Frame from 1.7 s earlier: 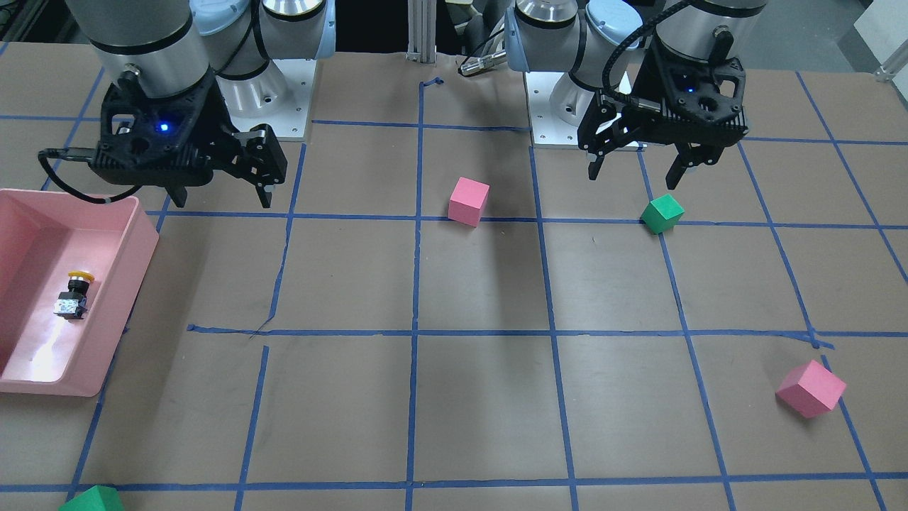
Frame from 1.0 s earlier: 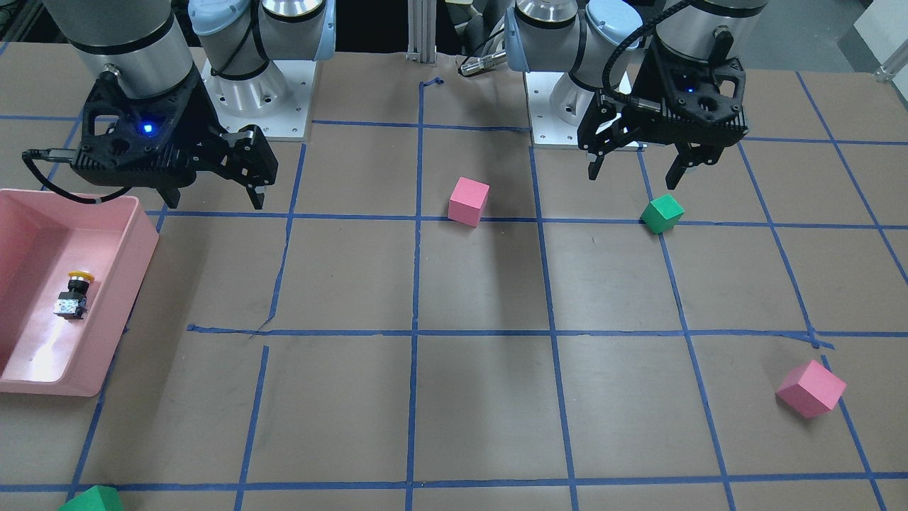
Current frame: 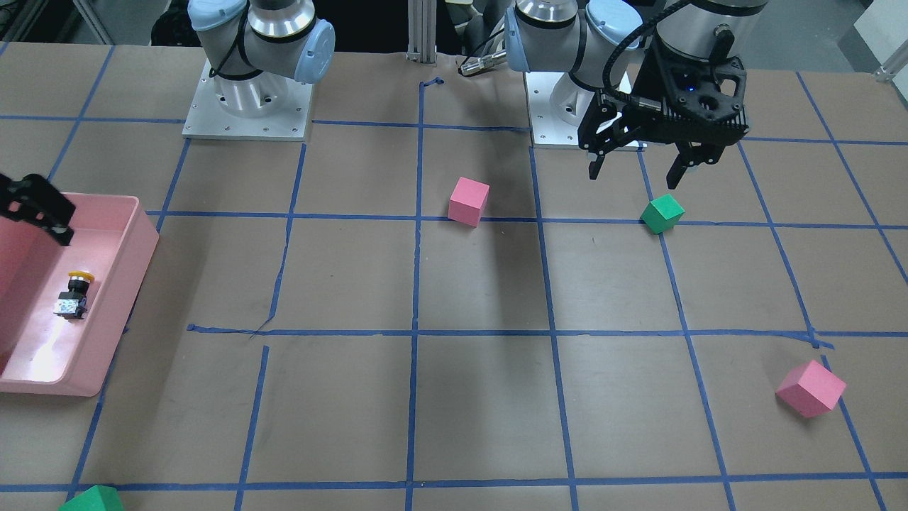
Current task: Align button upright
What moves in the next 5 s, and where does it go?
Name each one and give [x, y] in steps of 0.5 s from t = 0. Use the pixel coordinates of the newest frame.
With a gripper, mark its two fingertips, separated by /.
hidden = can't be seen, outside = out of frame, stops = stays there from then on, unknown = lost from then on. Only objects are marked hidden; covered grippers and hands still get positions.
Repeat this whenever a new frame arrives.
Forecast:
yellow-capped black push button: [74, 295] [74, 295] [74, 295] [74, 295] [74, 295] [74, 295] [74, 295] [71, 296] [64, 296] [44, 295] [23, 296]
robot's right gripper: [81, 259]/[12, 256] [71, 294]/[13, 293] [104, 303]/[52, 306] [114, 307]/[64, 310] [117, 307]/[68, 309] [120, 311]/[70, 314] [123, 309]/[74, 312] [122, 308]/[75, 310] [104, 306]/[80, 306] [94, 308]/[71, 309] [51, 310]/[26, 312]

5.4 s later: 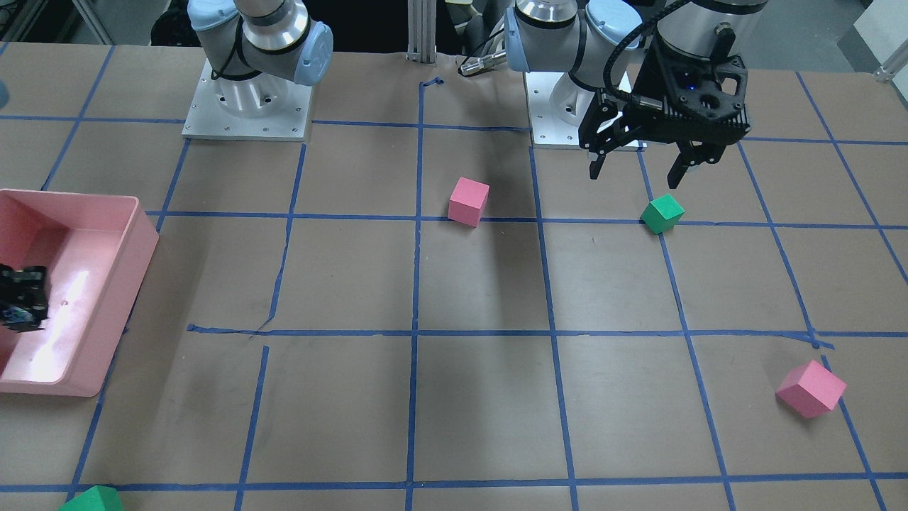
yellow-capped black push button: [26, 302] [190, 315] hidden hidden hidden hidden hidden [424, 312] stops
robot's right gripper: [69, 322]/[40, 325] [217, 333]/[189, 337] [366, 332]/[341, 334] [438, 325]/[415, 325] [447, 319]/[425, 319] [446, 312]/[425, 312] [446, 312]/[425, 312] [454, 307]/[408, 310] [357, 287]/[296, 292] [263, 215]/[188, 223] [252, 191]/[175, 198]

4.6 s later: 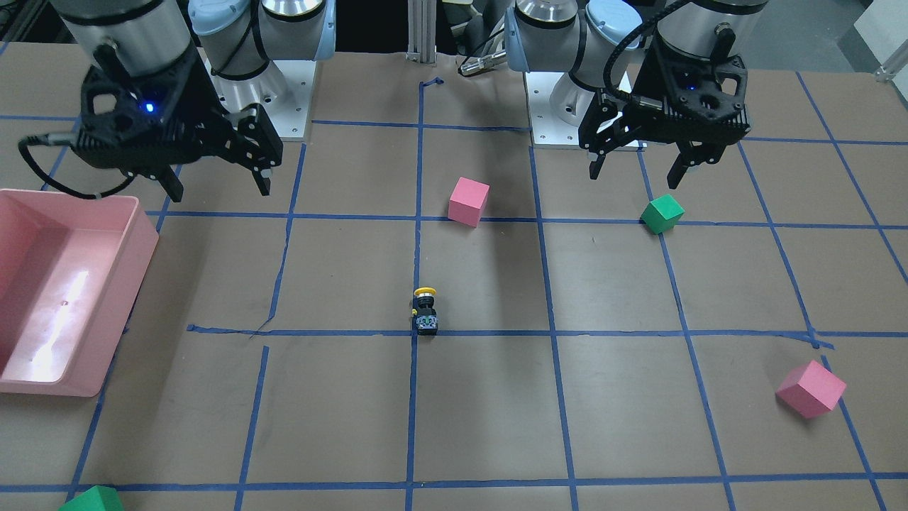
robot's left gripper: [672, 184]/[596, 179] [672, 184]/[596, 179] [672, 184]/[596, 179] [671, 187]/[595, 181] [651, 208]/[580, 202] [566, 232]/[503, 229] [519, 246]/[462, 254] [486, 261]/[432, 268] [474, 279]/[423, 285] [471, 295]/[423, 299] [469, 300]/[422, 304]
robot's right gripper: [259, 210]/[184, 218] [253, 190]/[177, 197] [260, 191]/[185, 198] stops

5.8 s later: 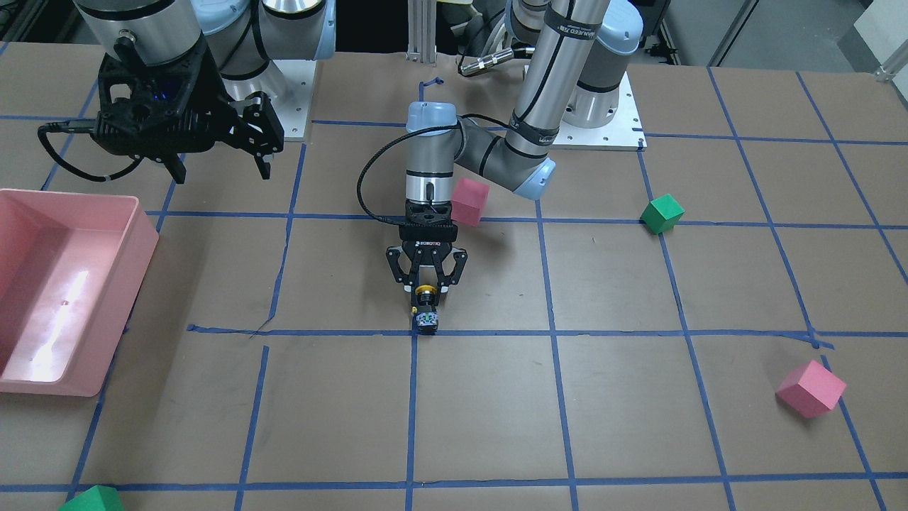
yellow-capped black push button: [424, 312] [434, 316] [443, 305] [451, 284] [459, 263] [450, 259] [428, 267] [419, 282] [416, 301] [415, 314] [412, 322]
robot's left gripper: [446, 299]/[425, 299] [454, 306]/[433, 307] [467, 294]/[445, 296] [497, 258]/[474, 261] [492, 236]/[470, 240] [457, 237]/[439, 248] [432, 245]/[417, 261] [432, 269]/[418, 285] [429, 282]/[415, 297] [425, 297]/[411, 313] [432, 298]/[411, 322]

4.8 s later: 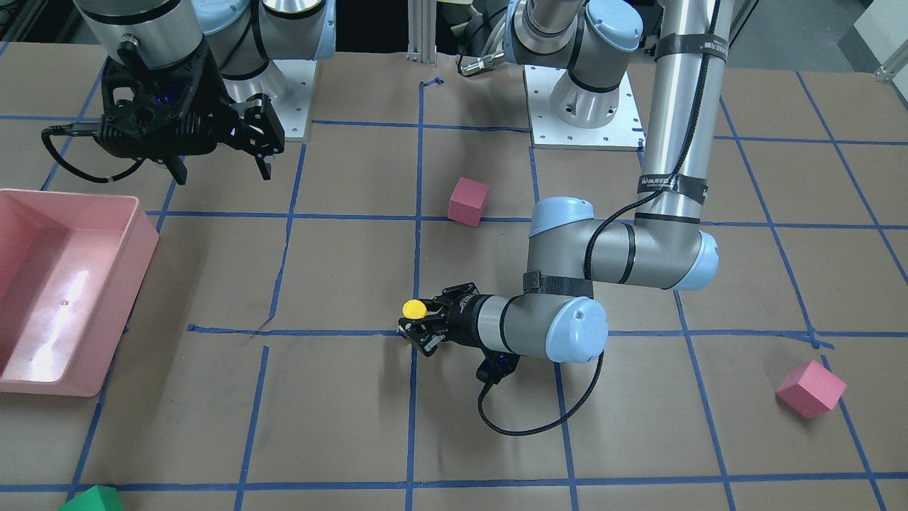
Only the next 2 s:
robot's left gripper: [427, 300]/[413, 317] [447, 297]/[414, 334] [507, 257]/[462, 290] [595, 208]/[531, 221] [632, 182]/[558, 185]

